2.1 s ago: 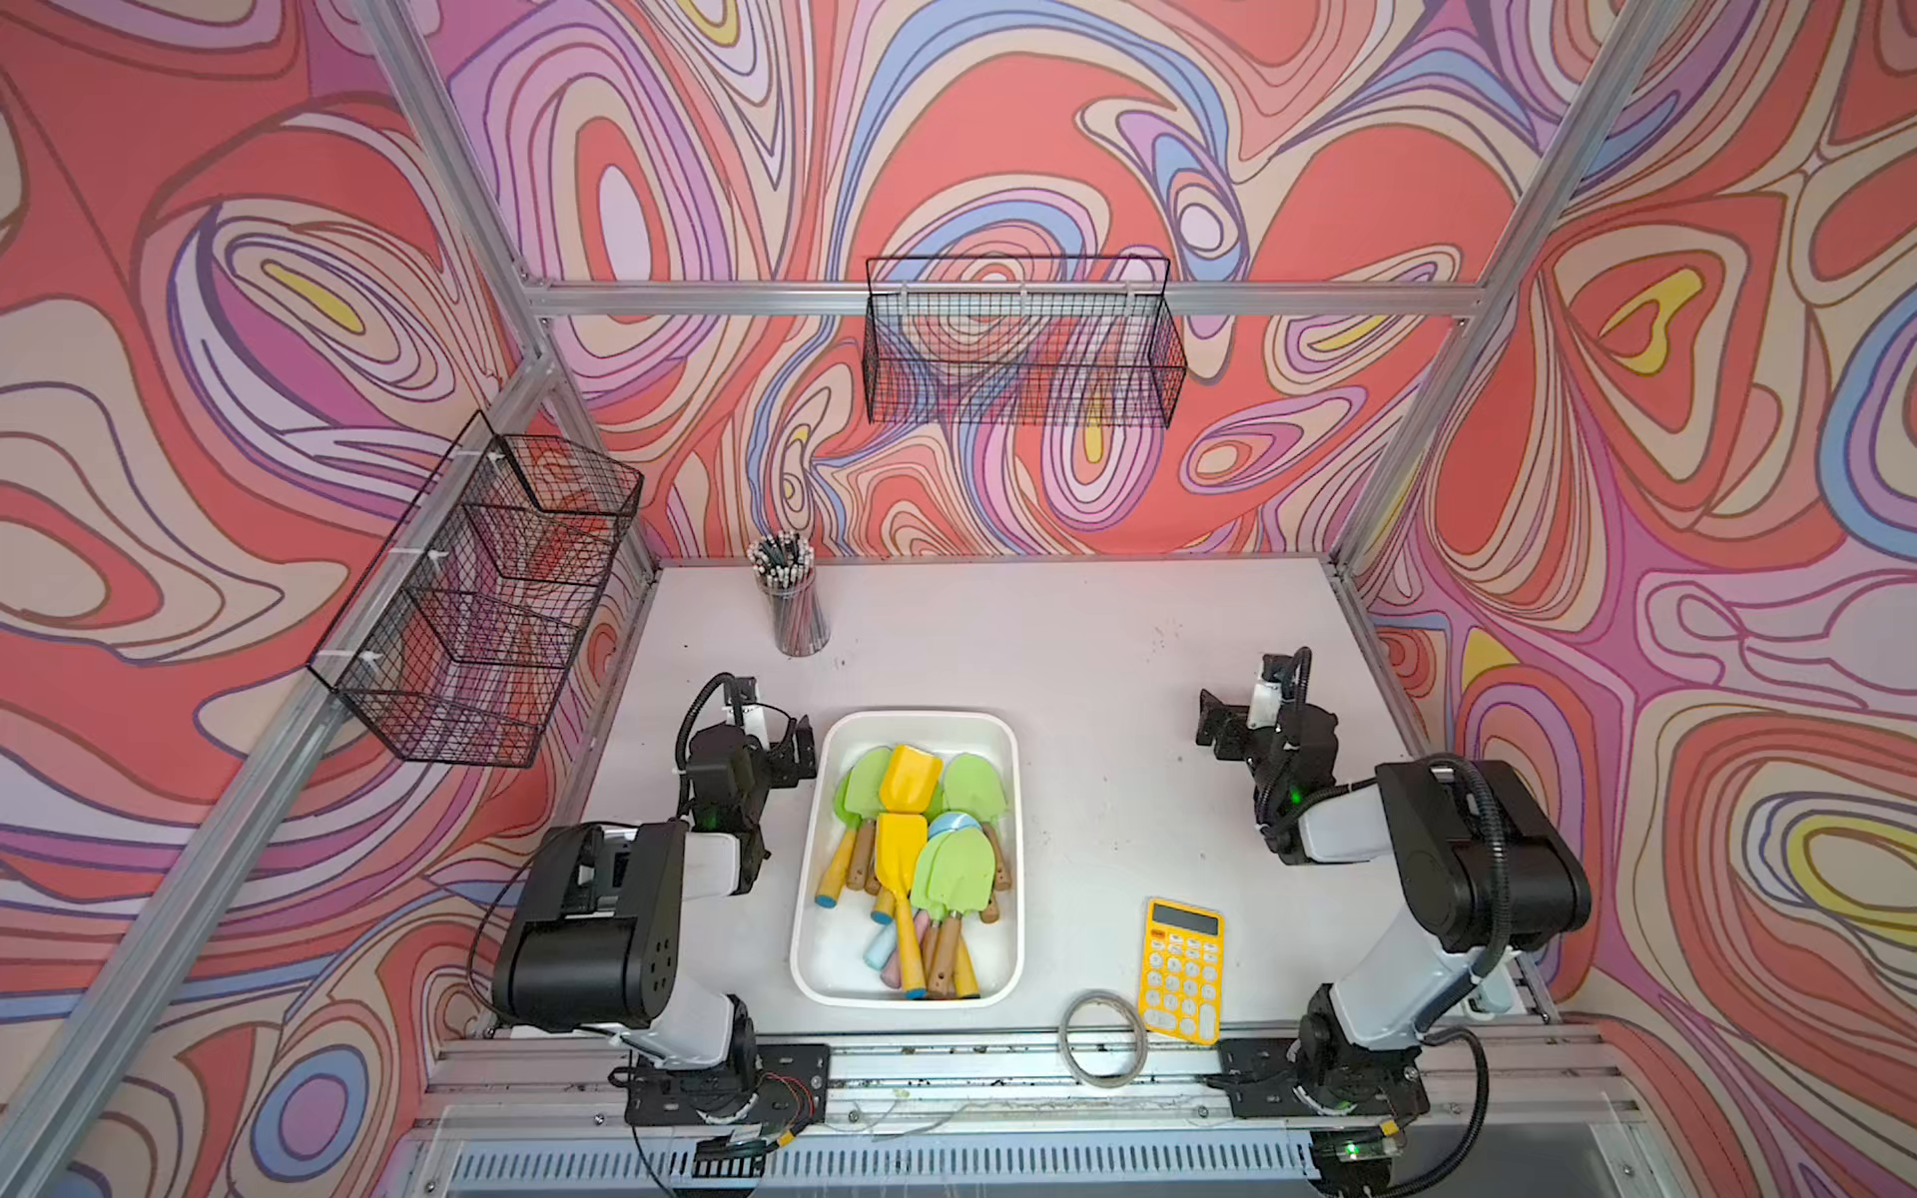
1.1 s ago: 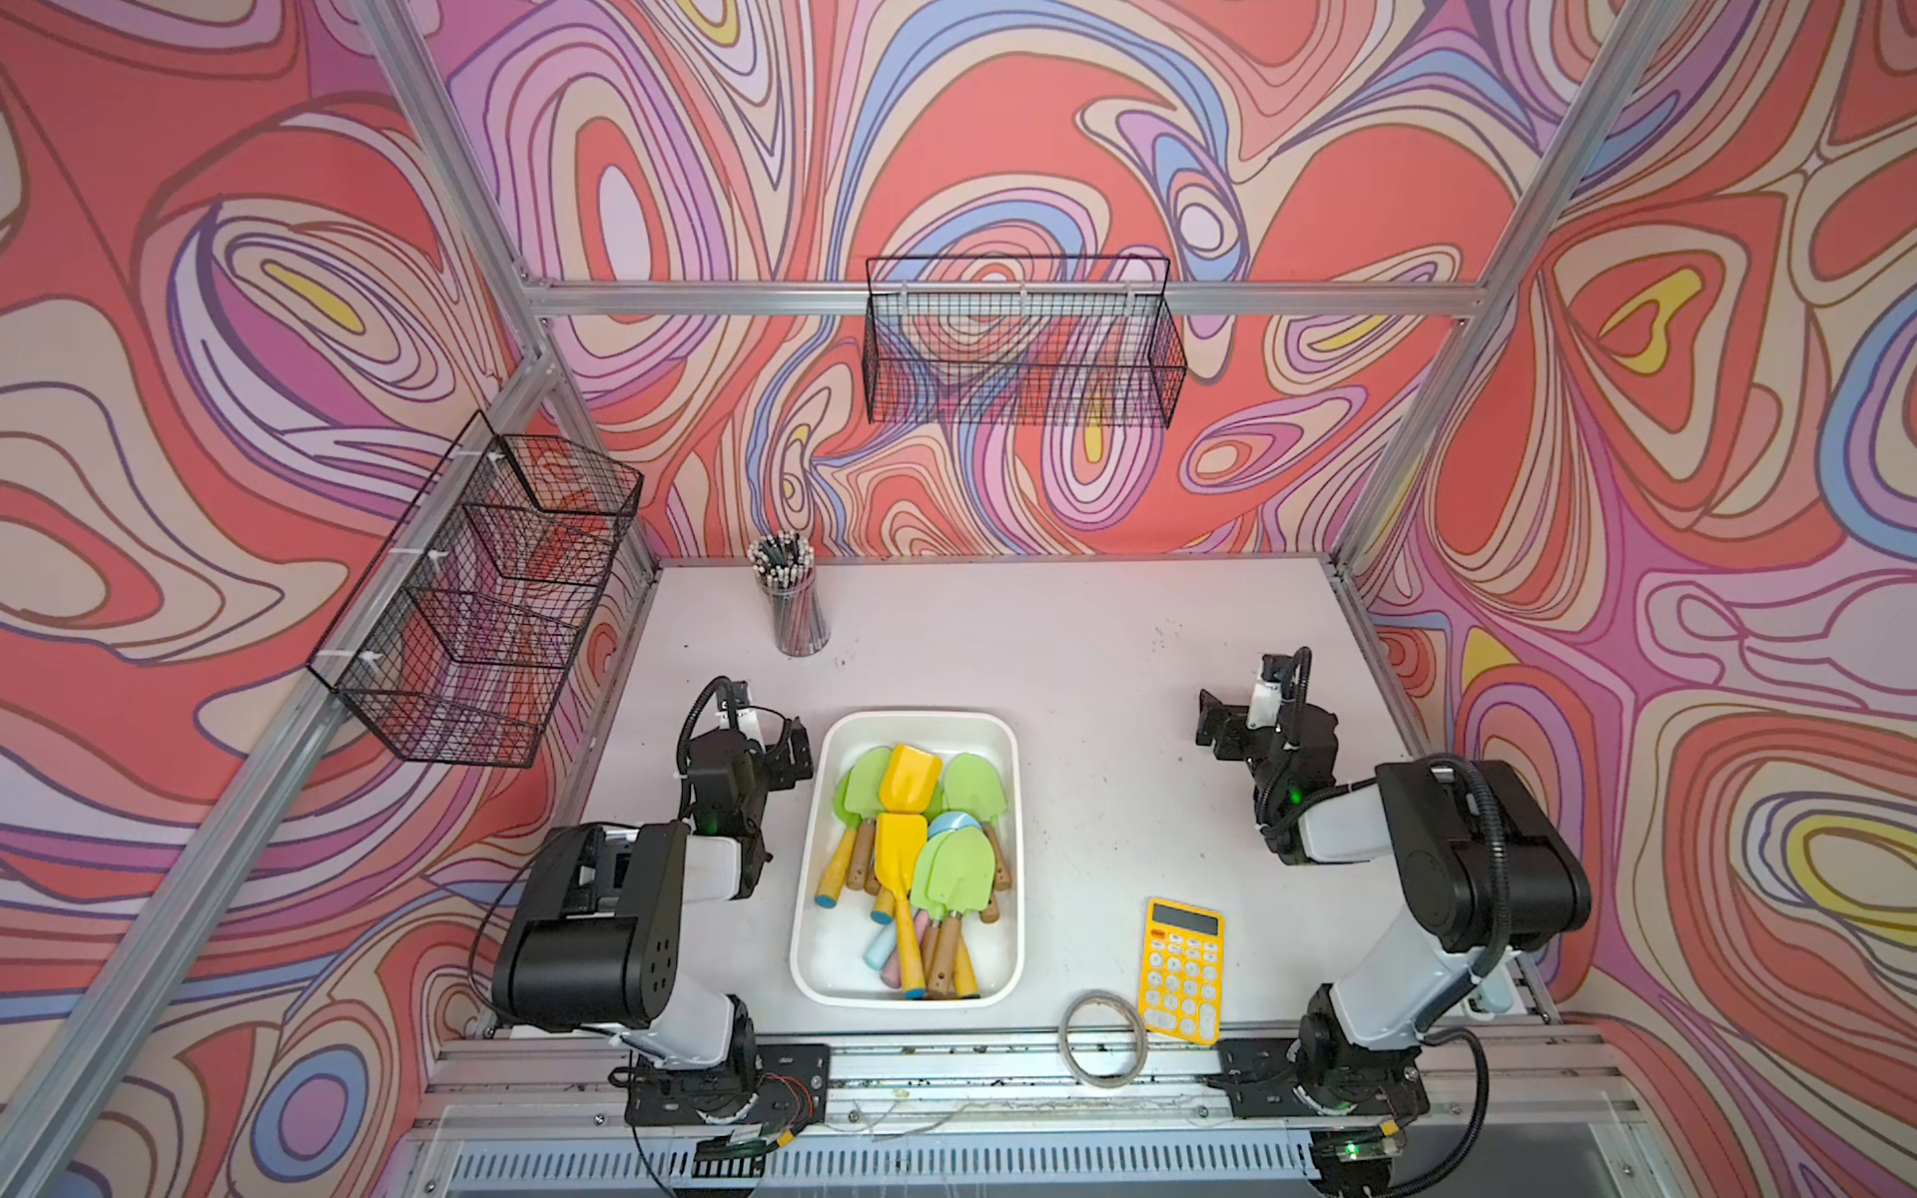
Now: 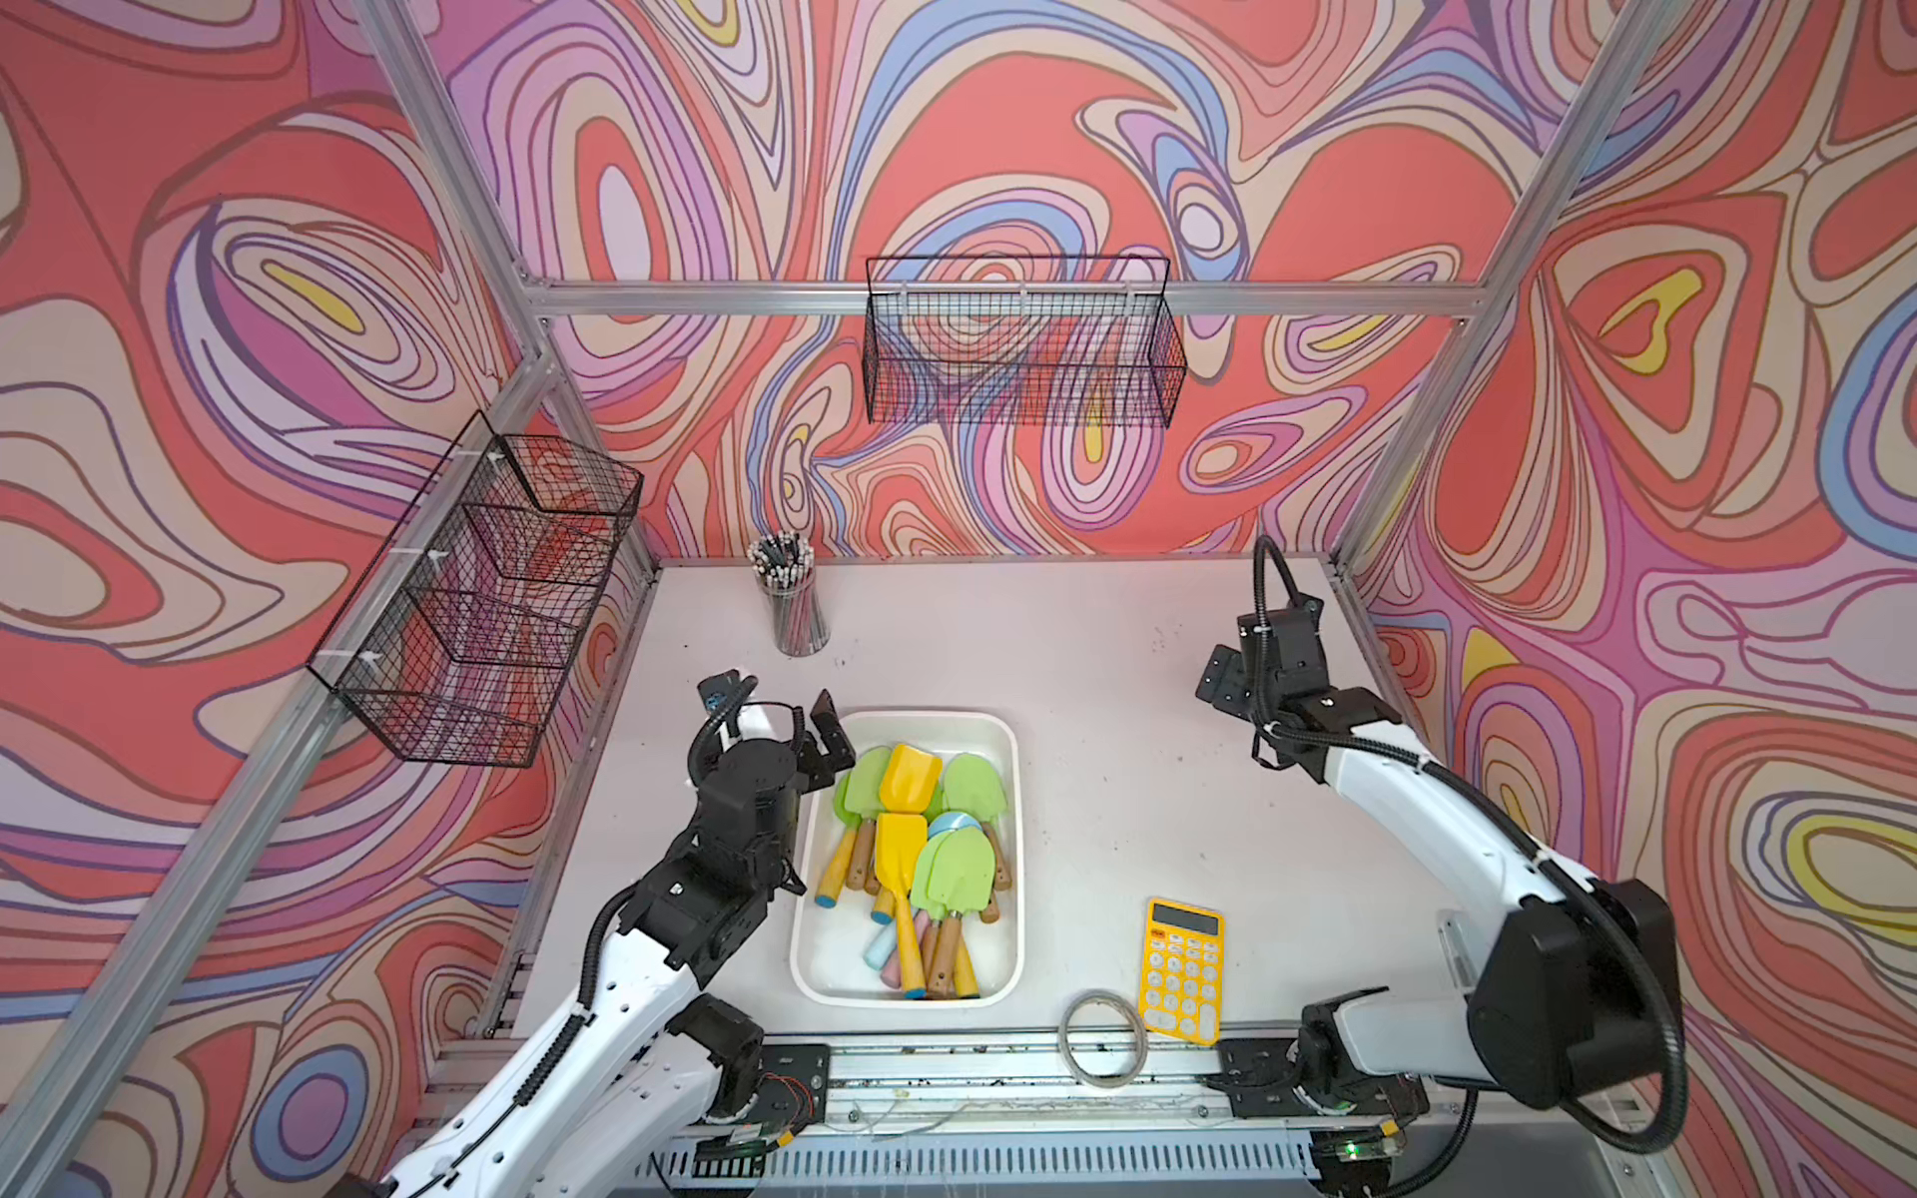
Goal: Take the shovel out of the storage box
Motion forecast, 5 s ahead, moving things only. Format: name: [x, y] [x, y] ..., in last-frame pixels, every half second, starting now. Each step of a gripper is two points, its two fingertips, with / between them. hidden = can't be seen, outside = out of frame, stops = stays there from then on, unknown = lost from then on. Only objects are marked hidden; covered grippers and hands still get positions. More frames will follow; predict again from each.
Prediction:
green shovel with wooden handle: [955, 898] [955, 898] [955, 898] [955, 898] [955, 898] [955, 898] [955, 898] [950, 859] [945, 790] [960, 737] [973, 711]
robot's left gripper: [744, 719]/[825, 694] [860, 809]/[930, 815] [909, 863]/[958, 873] [932, 901]/[971, 908] [940, 915]/[979, 923] [943, 923]/[972, 930] [943, 930]/[957, 934] [934, 897]/[950, 900] [928, 814]/[943, 811] [969, 767]/[979, 763] [989, 740]/[997, 736]
robot's right gripper: [1220, 669]/[1292, 696] [1164, 722]/[1234, 734] [1166, 765]/[1221, 772] [1166, 773]/[1215, 779] [1167, 778]/[1218, 783] [1167, 778]/[1217, 784] [1168, 780]/[1219, 786] [1168, 777]/[1219, 783] [1104, 750]/[1151, 759] [1028, 749]/[1049, 751] [1005, 769]/[1009, 766]

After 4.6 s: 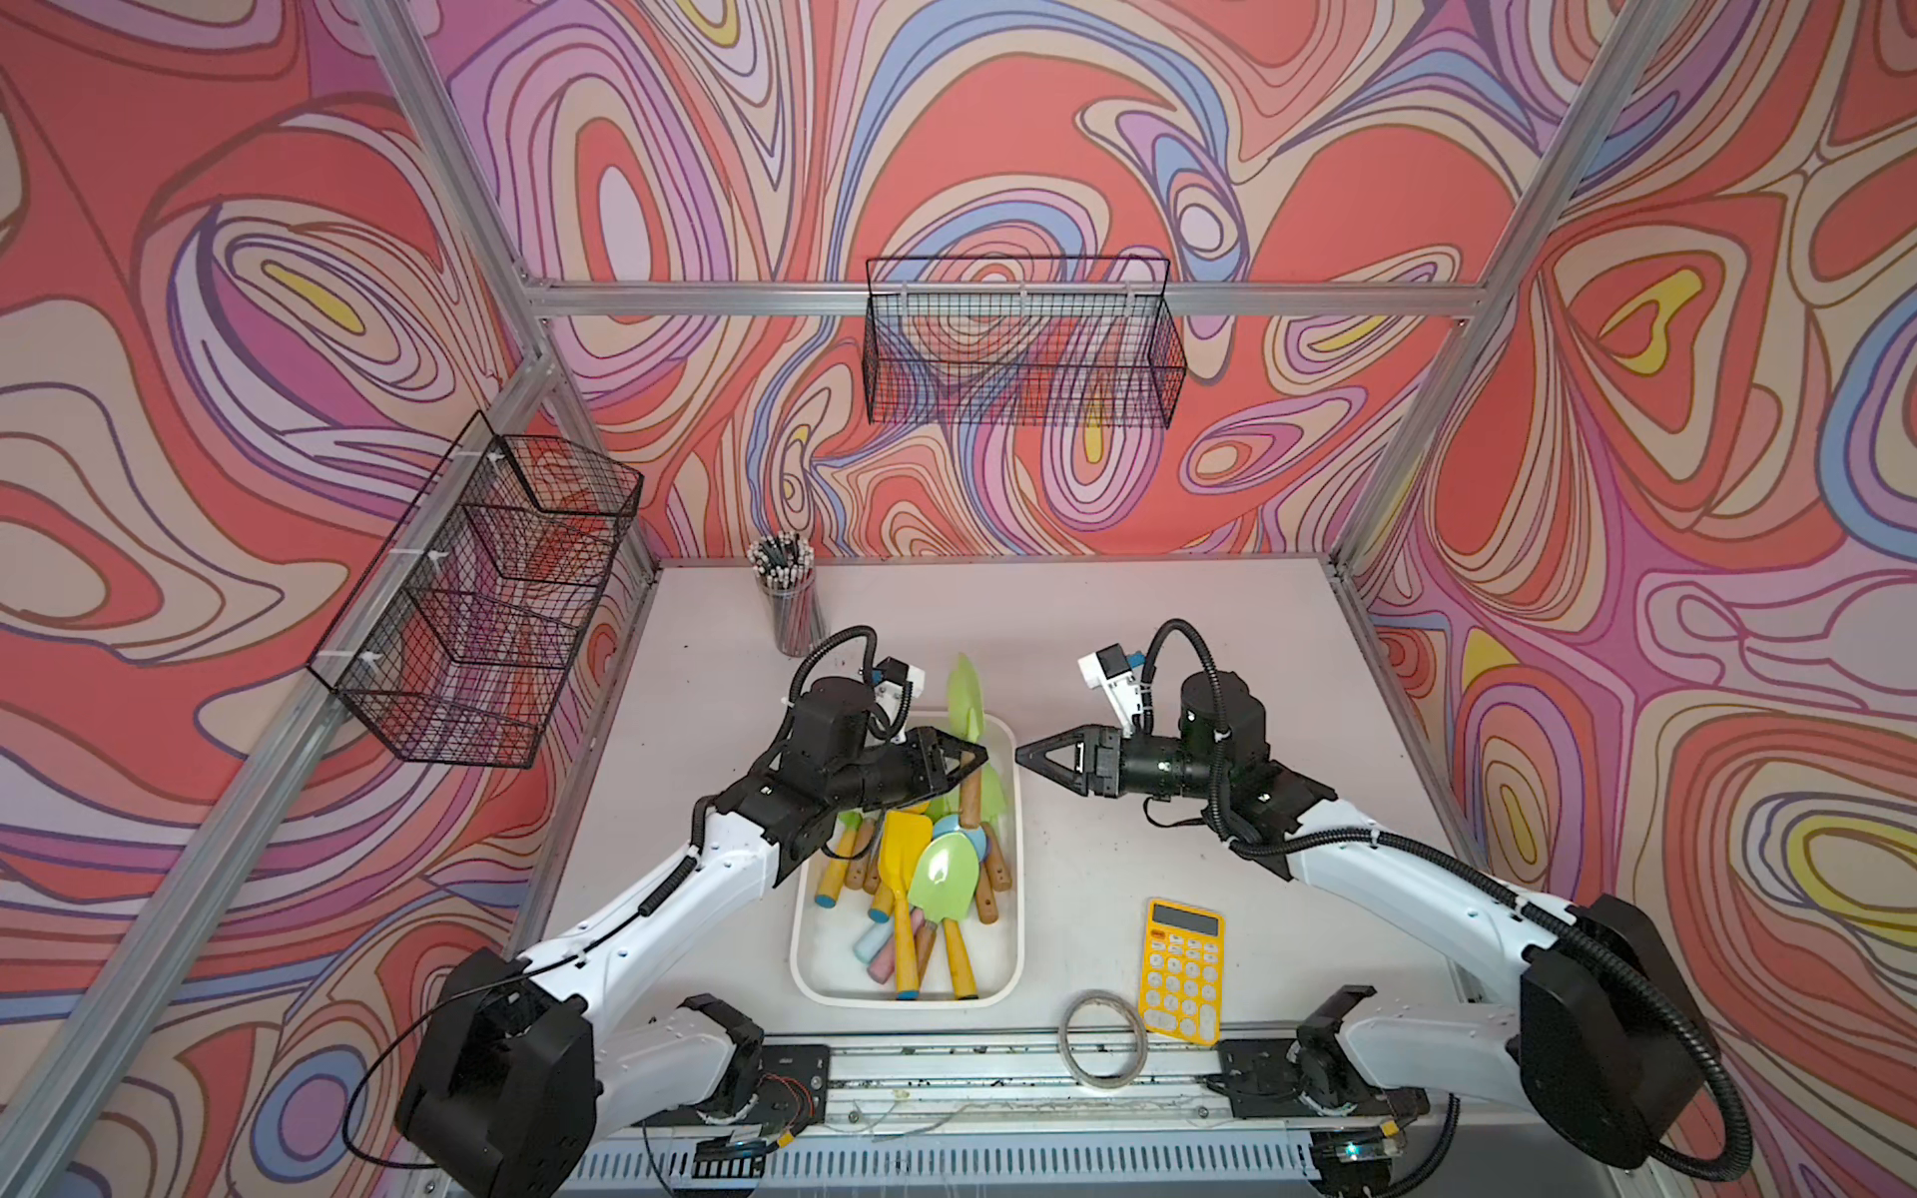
green shovel with wooden handle: [964, 725] [977, 706] [987, 689] [991, 683] [991, 684] [994, 683] [986, 618] [972, 591] [972, 621] [977, 632] [975, 639]
robot's left gripper: [974, 760]/[983, 756] [992, 736]/[1000, 732] [1000, 726]/[1006, 721] [1006, 715]/[1011, 710] [1008, 720]/[1012, 715] [963, 729]/[984, 713] [896, 741]/[934, 730] [850, 778]/[895, 768] [845, 802]/[890, 792] stops
robot's right gripper: [1017, 754]/[1032, 754] [1001, 772]/[1005, 769] [990, 775]/[991, 772] [987, 764]/[984, 762] [982, 765]/[980, 766] [982, 771]/[984, 772] [976, 681]/[984, 682] [953, 634]/[965, 634] [986, 676]/[998, 674] stops

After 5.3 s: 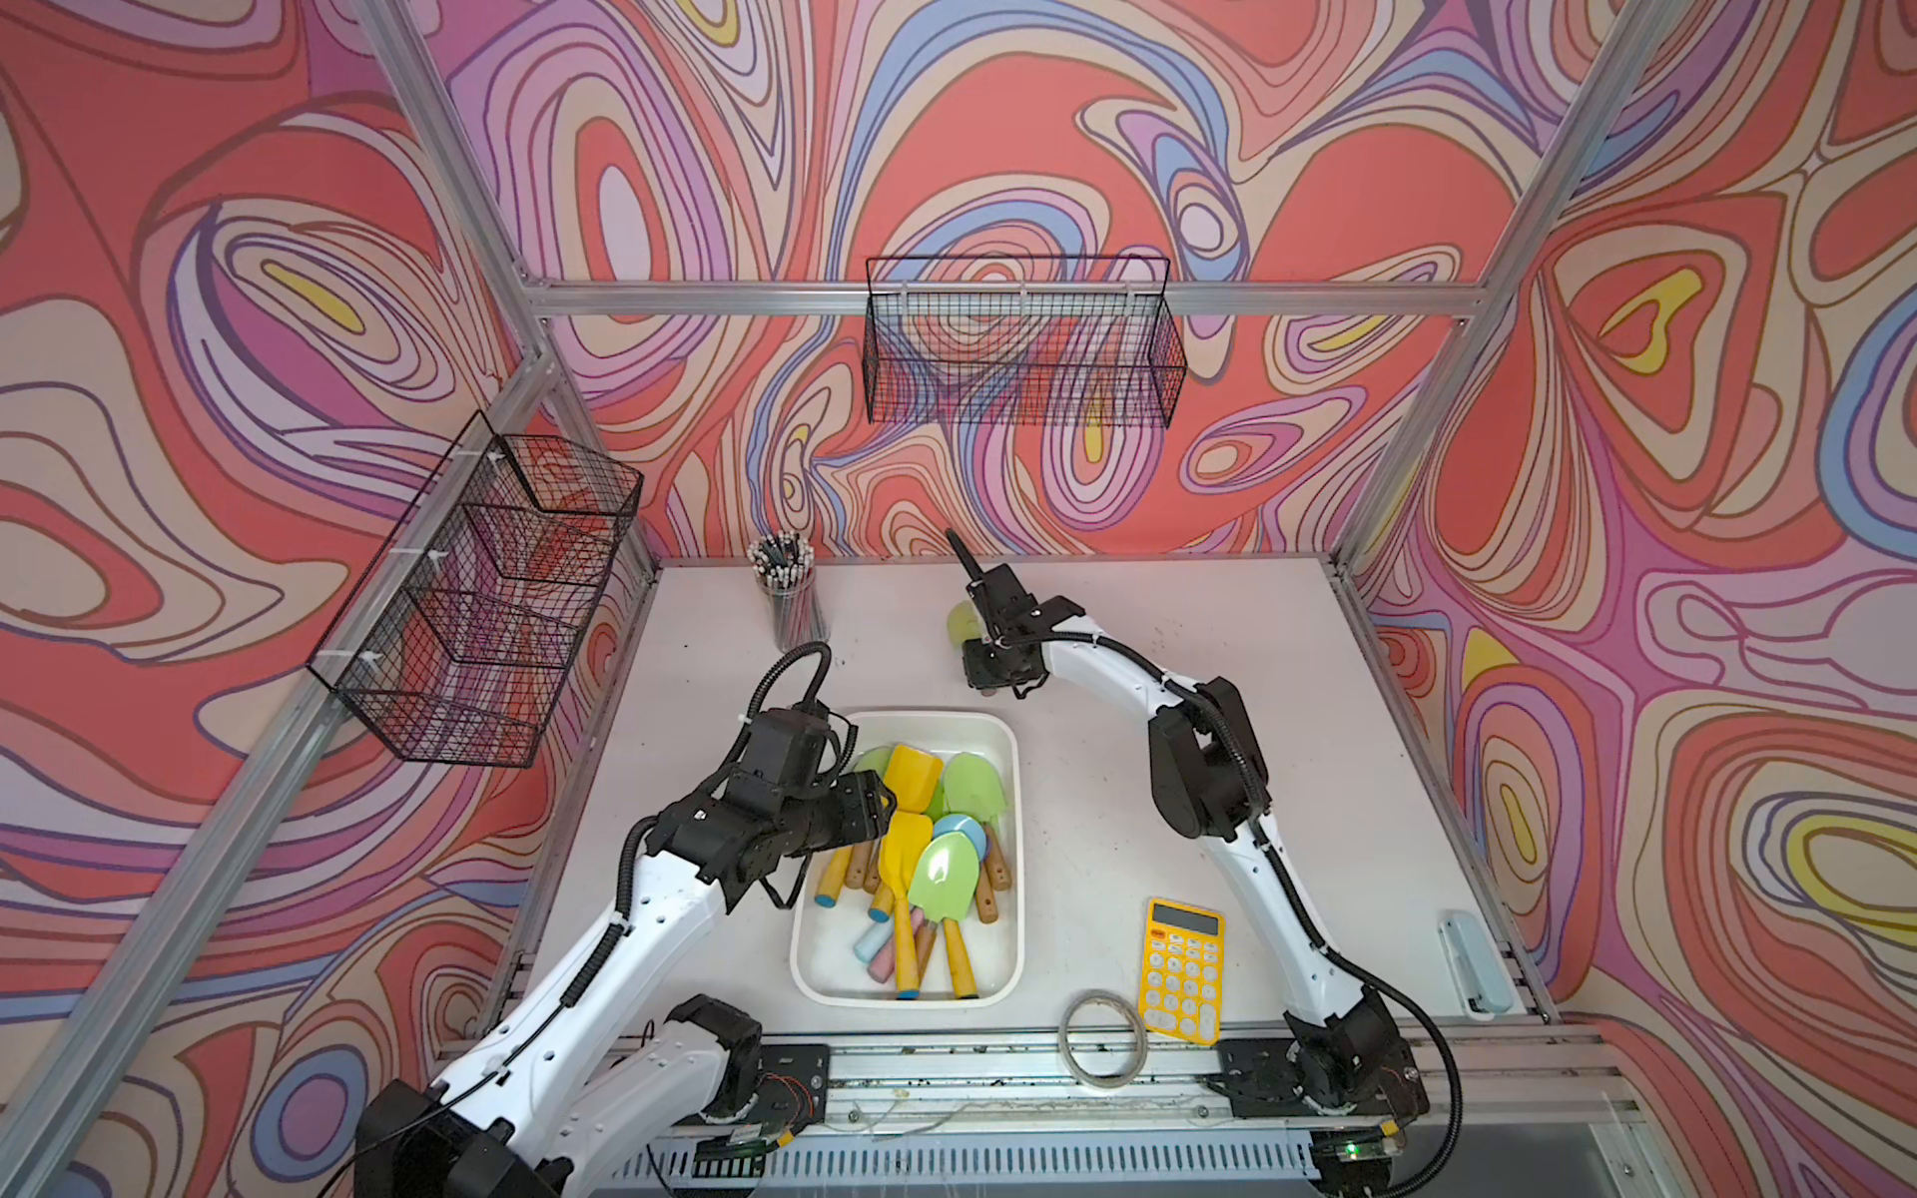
yellow shovel with blue-tipped handle: [902, 890] [902, 890] [902, 890] [902, 890] [902, 890] [902, 890] [899, 888] [890, 860] [906, 791] [933, 731] [951, 688]
robot's left gripper: [850, 812]/[894, 801] [872, 839]/[913, 839] [884, 895]/[909, 899] [894, 889]/[919, 893] [891, 900]/[915, 902] [887, 911]/[906, 913] [888, 914]/[900, 915] [868, 874]/[881, 874] [899, 819]/[911, 816] [952, 748]/[960, 744] [976, 705]/[981, 702]
robot's right gripper: [975, 674]/[990, 673] [1006, 614]/[1031, 613] [1037, 694]/[1058, 693] [1054, 717]/[1077, 716] [1055, 724]/[1078, 722] [1057, 726]/[1080, 725] [1058, 727]/[1081, 725] [1061, 724]/[1084, 723] [1026, 756]/[1051, 753] [1005, 761]/[1012, 758] [1001, 741]/[995, 739]

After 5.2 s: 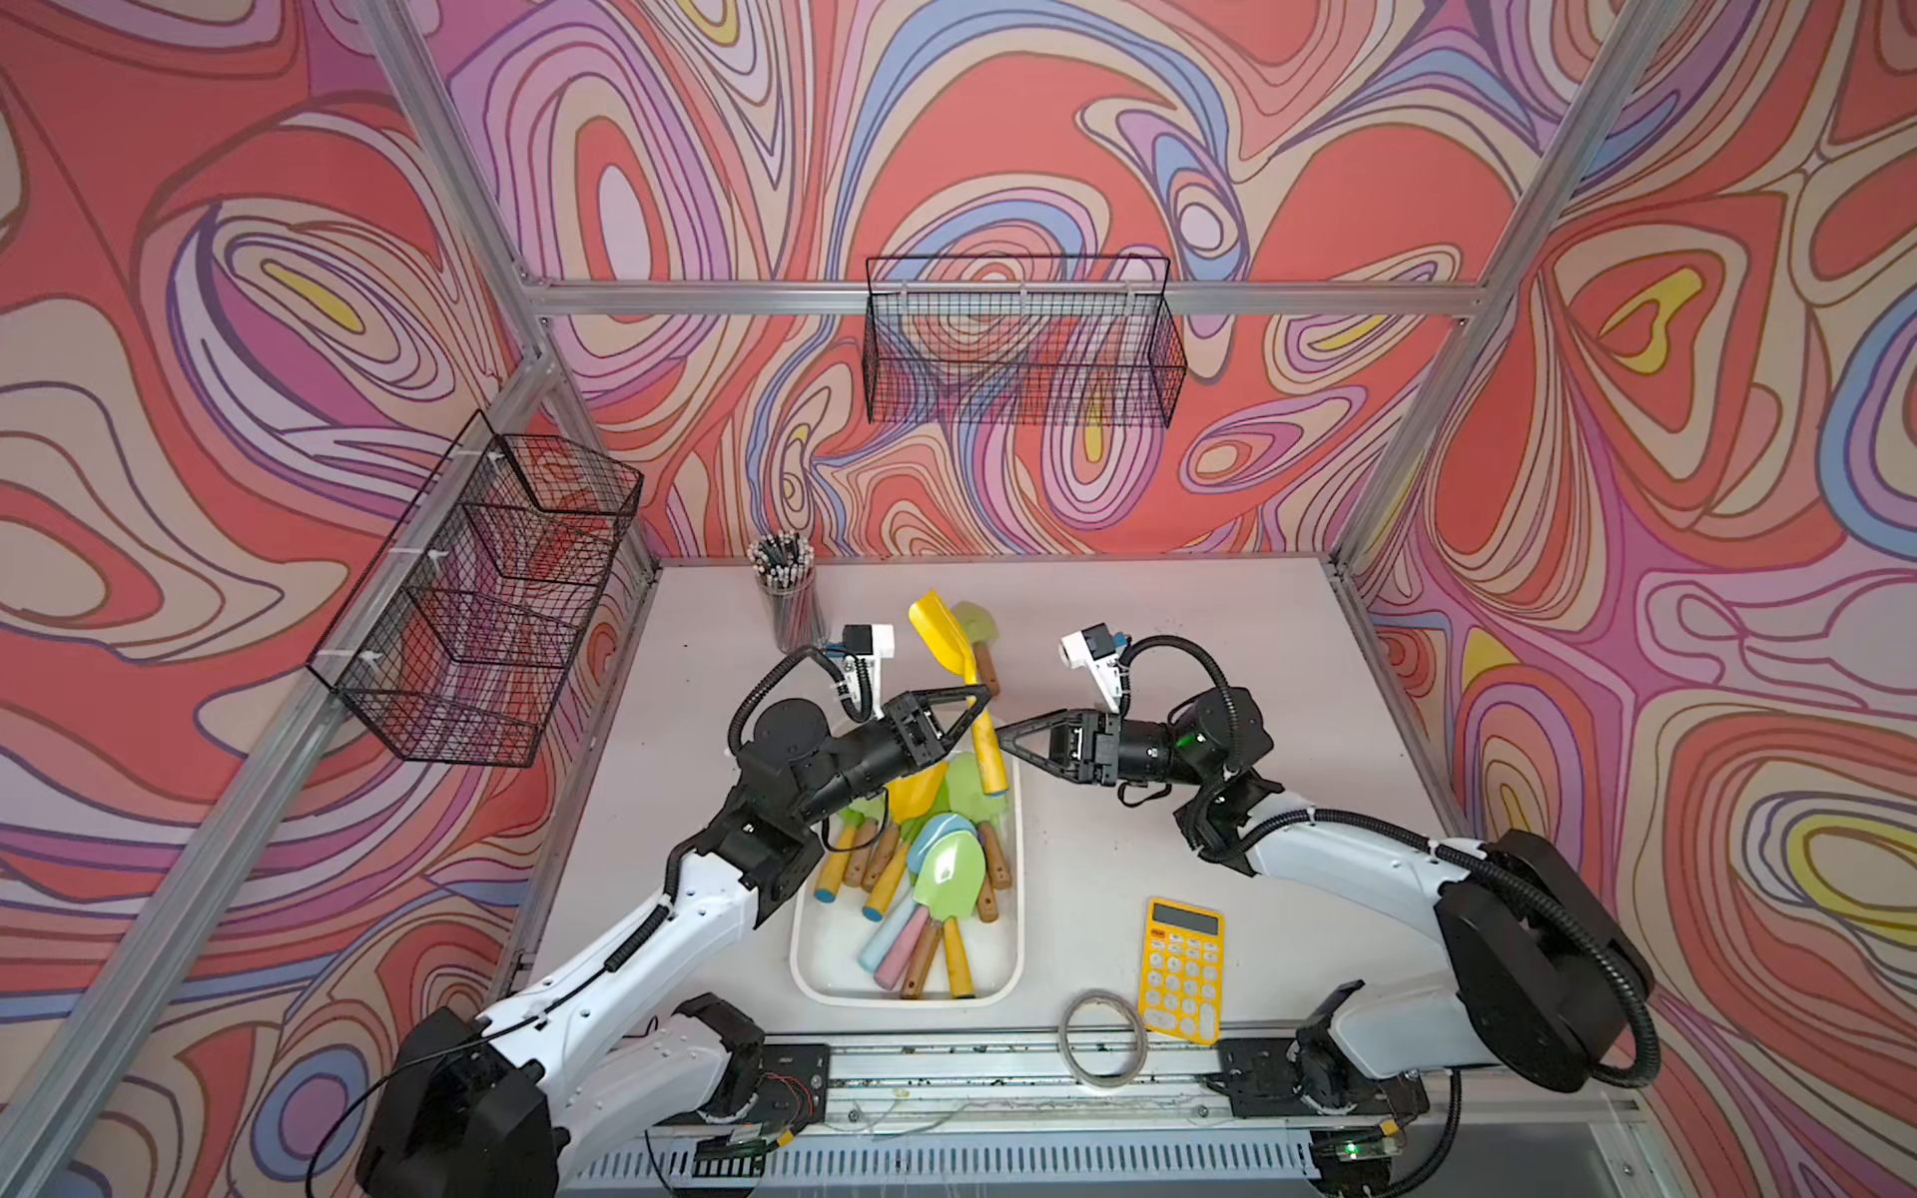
yellow shovel with blue-tipped handle: [958, 671] [964, 659] [966, 654] [968, 651] [966, 643] [979, 619] [1005, 605] [1025, 630] stops
robot's left gripper: [983, 697]/[987, 694] [990, 687]/[993, 685] [992, 678]/[994, 677] [996, 677]/[998, 675] [962, 679]/[976, 669] [894, 731]/[930, 722] [887, 816]/[932, 813] [879, 851]/[926, 851] [875, 866]/[921, 866] [875, 874]/[922, 875] [876, 891]/[924, 895]
robot's right gripper: [1001, 740]/[993, 739] [1000, 741]/[988, 741] [999, 739]/[987, 740] [996, 739]/[988, 741] [987, 734]/[982, 736] [982, 674]/[985, 677] [1013, 672]/[1024, 673] [1035, 682]/[1048, 682] [1034, 674]/[1046, 673] [1028, 675]/[1046, 674] [1018, 680]/[1039, 679]

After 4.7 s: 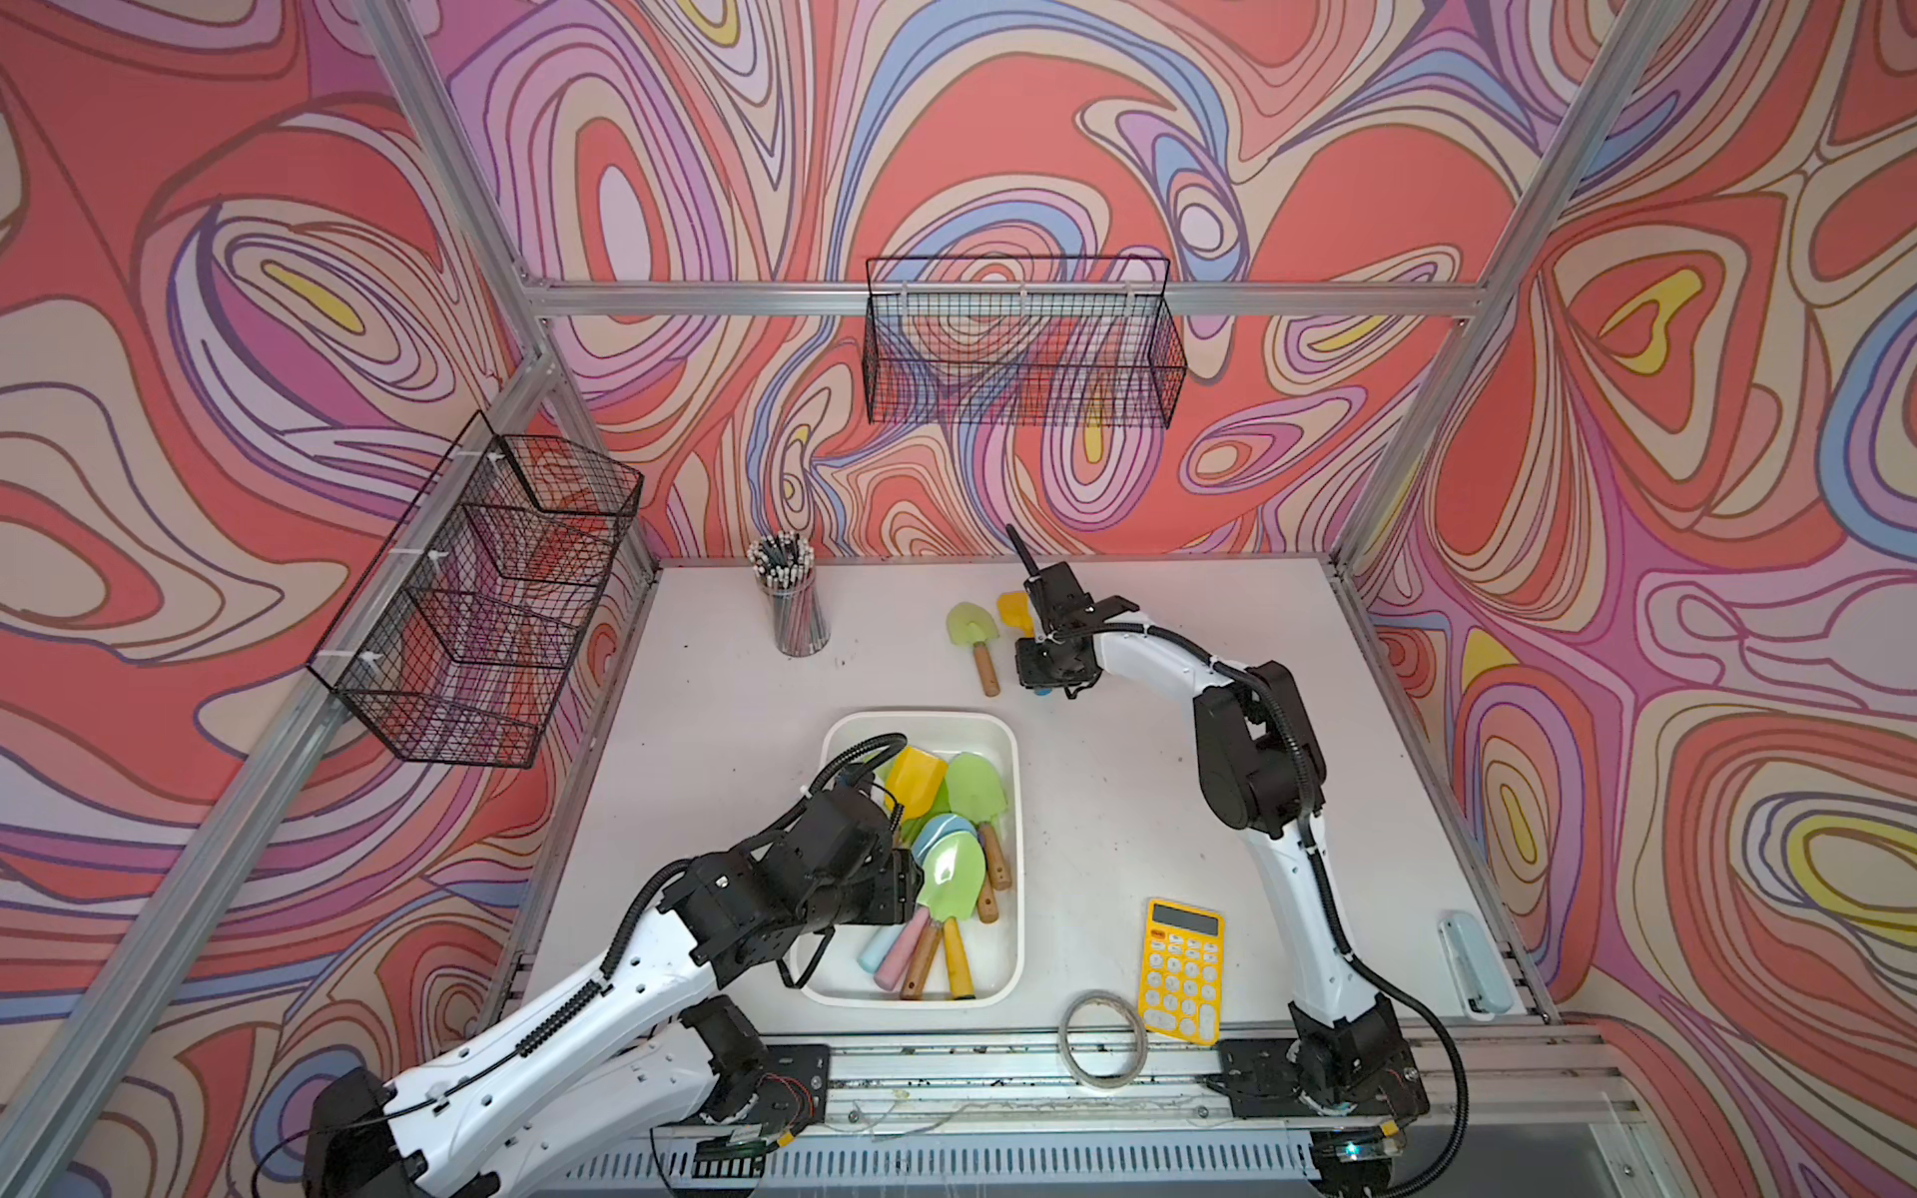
green shovel with wooden handle: [940, 901] [940, 901] [940, 901] [940, 901] [940, 901] [935, 896] [917, 855] [915, 760] [940, 690] [956, 664] [958, 655]
robot's left gripper: [875, 877]/[921, 877] [884, 905]/[928, 913] [908, 923]/[940, 934] [920, 930]/[948, 940] [921, 931]/[945, 942] [923, 928]/[944, 937] [921, 886]/[934, 890] [918, 790]/[931, 788] [960, 704]/[968, 700] [969, 679]/[973, 675] [973, 669]/[976, 666]
robot's right gripper: [1024, 676]/[1043, 675] [1028, 678]/[1054, 676] [1064, 663]/[1091, 663] [1078, 682]/[1105, 682] [1080, 686]/[1107, 685] [1081, 686]/[1107, 685] [1089, 683]/[1115, 683] [1043, 717]/[1065, 718] [1022, 722]/[1030, 726] [1009, 711]/[1010, 714] [993, 717]/[991, 721]

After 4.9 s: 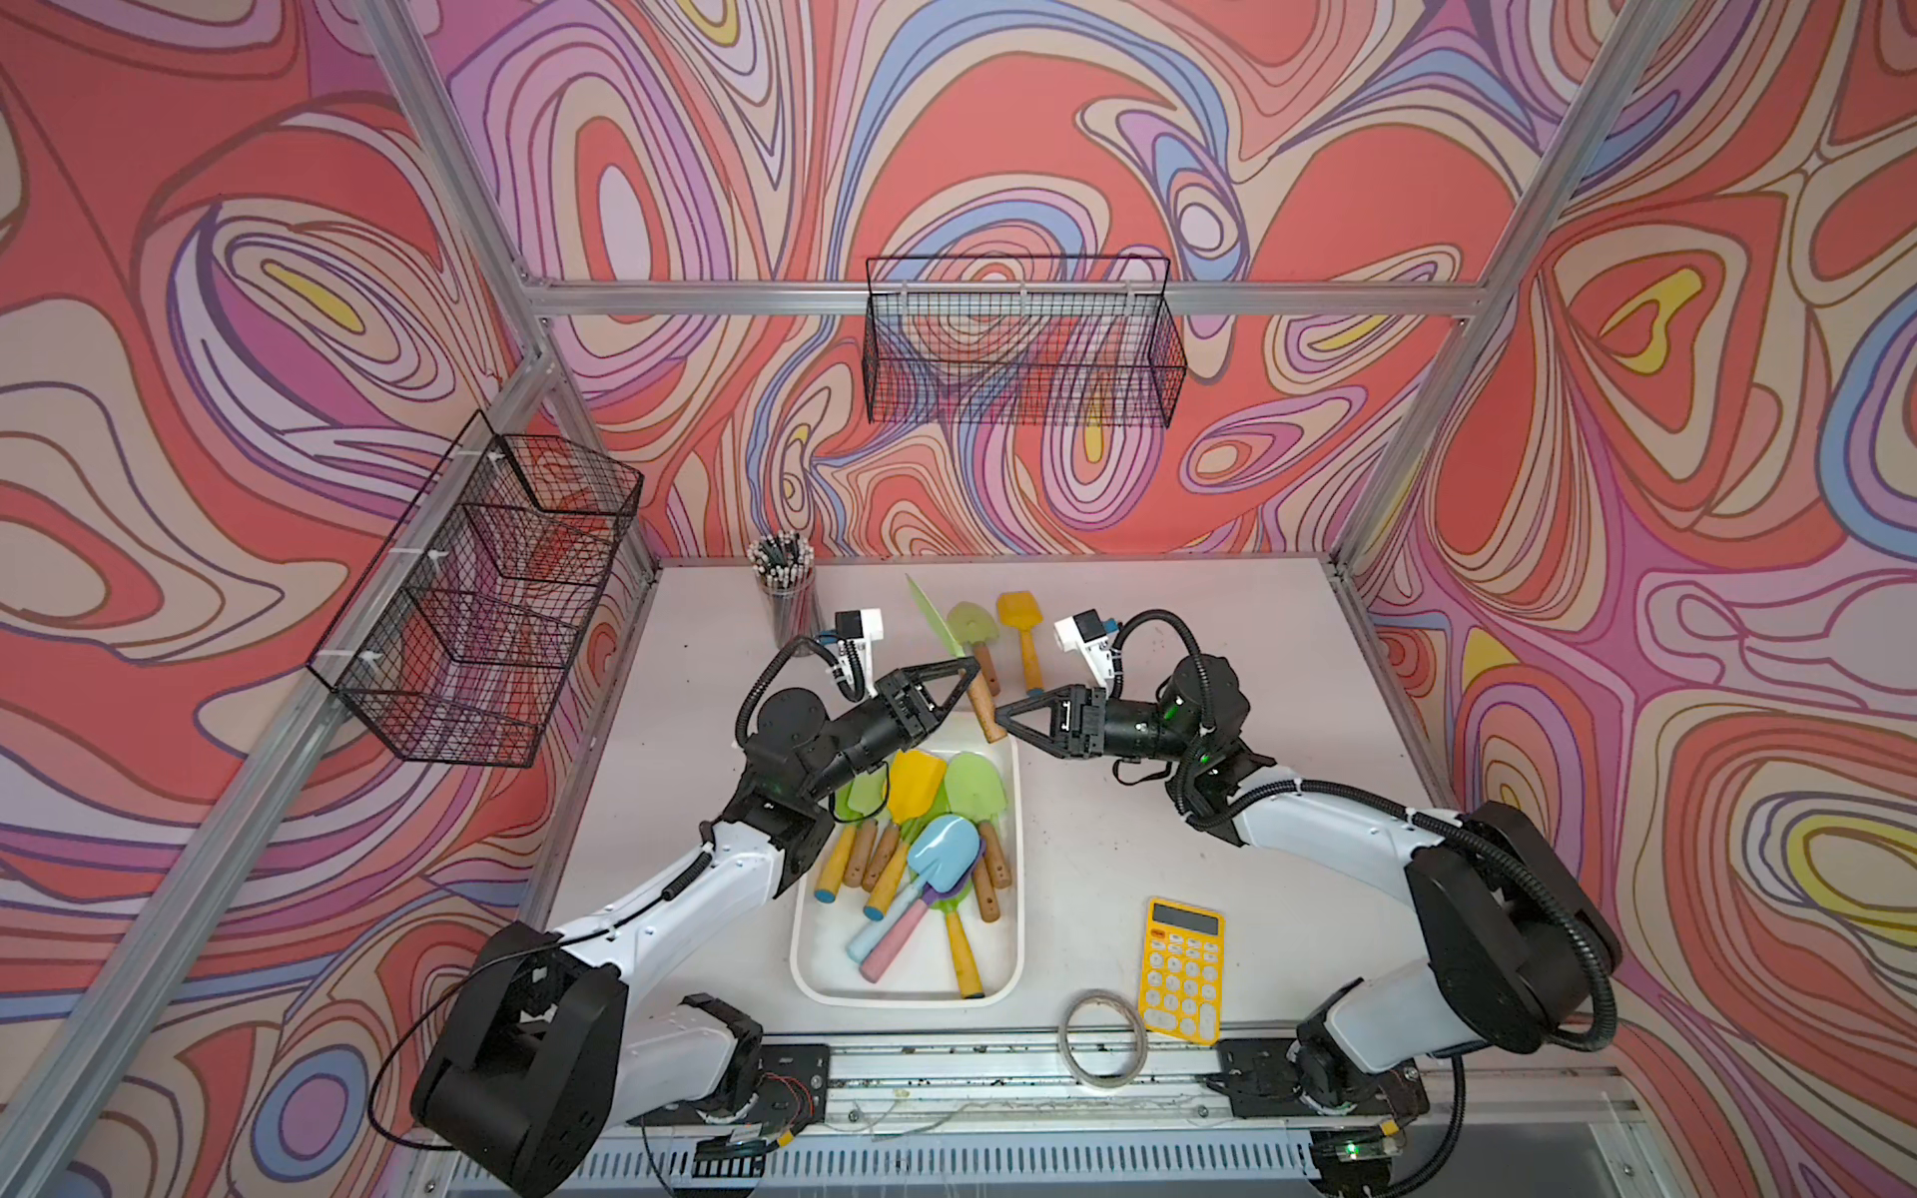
green shovel with wooden handle: [958, 656] [958, 653] [958, 653] [958, 656] [1015, 599] [1047, 608] [1078, 617] stops
robot's left gripper: [973, 670]/[976, 666] [975, 667]/[978, 663] [976, 668]/[978, 665] [950, 680]/[963, 666] [891, 748]/[926, 738] [874, 834]/[919, 830] [866, 870]/[914, 869] [859, 885]/[908, 884] [857, 887]/[907, 887] [854, 896]/[904, 897] [863, 907]/[912, 915]
robot's right gripper: [996, 715]/[994, 719] [989, 720]/[985, 724] [985, 723]/[983, 725] [982, 725]/[983, 727] [1031, 665]/[1037, 669] [1069, 648]/[1080, 651] [1076, 659]/[1088, 661] [1077, 660]/[1089, 661] [1075, 661]/[1086, 662] [1074, 668]/[1090, 669] [1074, 673]/[1097, 674]

